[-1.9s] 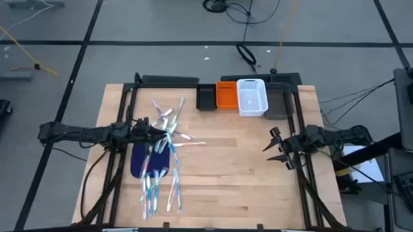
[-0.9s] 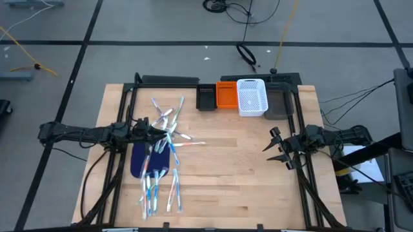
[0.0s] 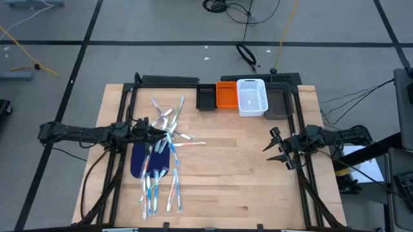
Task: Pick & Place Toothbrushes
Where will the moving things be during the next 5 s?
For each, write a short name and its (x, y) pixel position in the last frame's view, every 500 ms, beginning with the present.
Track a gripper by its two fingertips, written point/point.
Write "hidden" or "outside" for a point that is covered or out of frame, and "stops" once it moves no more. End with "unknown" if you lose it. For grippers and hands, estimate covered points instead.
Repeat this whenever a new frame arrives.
wrapped green toothbrush: (161, 135) (161, 135) (161, 135) (161, 135) (161, 135) (161, 135) (161, 135) (160, 136) (160, 136) (167, 131) (187, 125)
robot's left gripper: (167, 133)/(167, 136) (167, 130)/(167, 133) (167, 127)/(168, 129) (165, 123)/(167, 124) (164, 124)/(166, 125) (160, 123)/(165, 126) (158, 127)/(164, 129) (160, 129)/(166, 132) (164, 130)/(165, 131) (176, 124)/(177, 124) (200, 119)/(200, 120)
robot's right gripper: (265, 160)/(261, 153) (266, 159)/(262, 152) (263, 152)/(261, 144) (258, 147)/(257, 140) (258, 148)/(257, 141) (258, 148)/(257, 141) (258, 148)/(257, 141) (258, 148)/(257, 141) (258, 148)/(257, 140) (258, 147)/(257, 140) (257, 137)/(257, 130)

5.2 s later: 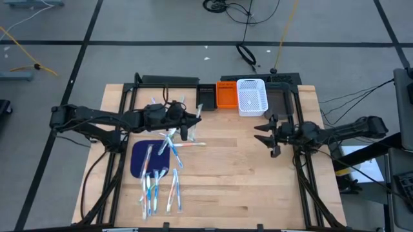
wrapped green toothbrush: (196, 122) (214, 131) (231, 133) (234, 134) (235, 134) (235, 134) (237, 133) (240, 130) (256, 115) (272, 100) (279, 97)
robot's left gripper: (201, 118)/(202, 120) (219, 126)/(220, 127) (237, 132)/(238, 134) (239, 132)/(239, 134) (239, 133)/(239, 134) (239, 132)/(239, 133) (239, 131)/(239, 134) (233, 130)/(234, 134) (222, 134)/(223, 138) (220, 140)/(221, 144) (220, 142)/(221, 147)
robot's right gripper: (254, 134)/(254, 127) (245, 129)/(245, 122) (238, 129)/(238, 123) (237, 129)/(237, 122) (237, 129)/(236, 122) (233, 130)/(233, 125) (233, 129)/(233, 128) (238, 126)/(238, 124) (253, 107)/(254, 106) (270, 90)/(271, 89) (277, 83)/(278, 83)

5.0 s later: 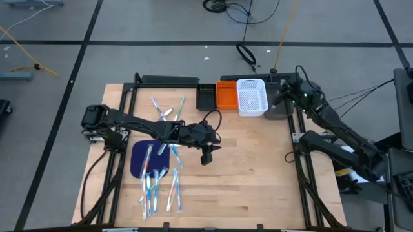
wrapped green toothbrush: (279, 97) (277, 97) (275, 98) (273, 99) (271, 99) stops
robot's left gripper: (220, 142)/(221, 147) (220, 142)/(221, 147) (220, 144)/(221, 149) (220, 144)/(221, 149) (206, 142)/(207, 147) (180, 123)/(184, 126) (173, 119)/(177, 121) (172, 118)/(176, 120) (173, 120)/(177, 122) (174, 120)/(175, 121) (174, 118)/(174, 118)
robot's right gripper: (277, 83)/(278, 83) (275, 82)/(276, 82) (273, 83)/(275, 83) (270, 85)/(277, 83) (263, 90)/(269, 87) (257, 97)/(261, 93) (255, 101)/(258, 96) (255, 103)/(258, 97) stops

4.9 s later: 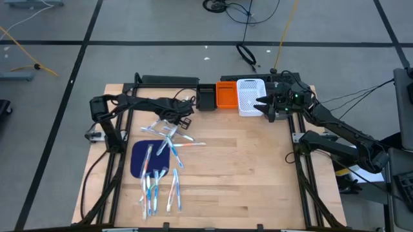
wrapped green toothbrush: (179, 110) (192, 100) (216, 100) (224, 101) (231, 105) (241, 109) (244, 110) (247, 110) (255, 105) (264, 100) (274, 94)
robot's left gripper: (174, 119)/(174, 119) (185, 114)/(185, 114) (208, 114)/(208, 114) (218, 115)/(218, 115) (227, 119)/(227, 119) (236, 124)/(236, 124) (236, 124)/(236, 125) (236, 124)/(236, 125) stops
robot's right gripper: (254, 105)/(256, 99) (254, 105)/(256, 100) (252, 108)/(253, 102) (249, 114)/(248, 106) (248, 117)/(247, 109) (237, 121)/(236, 113) (236, 120)/(235, 116) (236, 118)/(236, 118) (246, 117)/(246, 116) (259, 102)/(259, 102) (269, 95)/(270, 95)

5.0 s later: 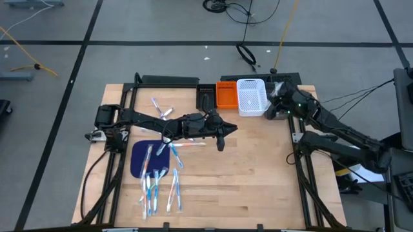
wrapped green toothbrush: (274, 94) (283, 92) (283, 92) (280, 94) (277, 96) (272, 97) stops
robot's left gripper: (236, 126)/(237, 128) (236, 126)/(237, 128) (236, 126)/(237, 128) (236, 126)/(237, 128) (236, 126)/(237, 128) (236, 126)/(237, 128) (236, 129)/(236, 131) (211, 135)/(212, 137) (175, 126)/(177, 129) (167, 126)/(173, 131) (169, 127)/(175, 132)
robot's right gripper: (269, 95)/(270, 95) (278, 92)/(278, 92) (278, 93)/(279, 93) (276, 97)/(277, 97) (275, 98)/(276, 98) (272, 99)/(276, 98) (265, 99)/(270, 96) (259, 105)/(262, 102) (254, 108)/(256, 104) stops

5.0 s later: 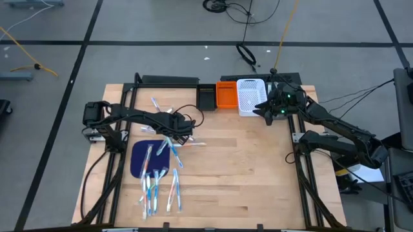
wrapped green toothbrush: (167, 140) (167, 140) (167, 140) (167, 139) (172, 137) (184, 130) (203, 123) (220, 122) (231, 122) (235, 122) (235, 122)
wrapped blue toothbrush: (175, 152) (175, 152) (176, 153) (176, 153) (179, 155) (188, 159) (193, 162) stops
robot's left gripper: (169, 127)/(175, 132) (172, 129)/(177, 134) (172, 130)/(177, 134) (173, 131)/(173, 131) (175, 129)/(175, 129) (191, 123)/(192, 124) (209, 116)/(210, 116) (224, 120)/(224, 120) (231, 117)/(232, 117) (236, 117)/(236, 117) (236, 116)/(237, 117)
robot's right gripper: (253, 110)/(255, 106) (253, 111)/(255, 107) (252, 111)/(254, 107) (252, 111)/(254, 107) (252, 111)/(254, 107) (252, 111)/(254, 107) (248, 115)/(249, 110) (244, 121)/(244, 115) (239, 125)/(238, 118) (234, 127)/(232, 121) (232, 126)/(231, 125)

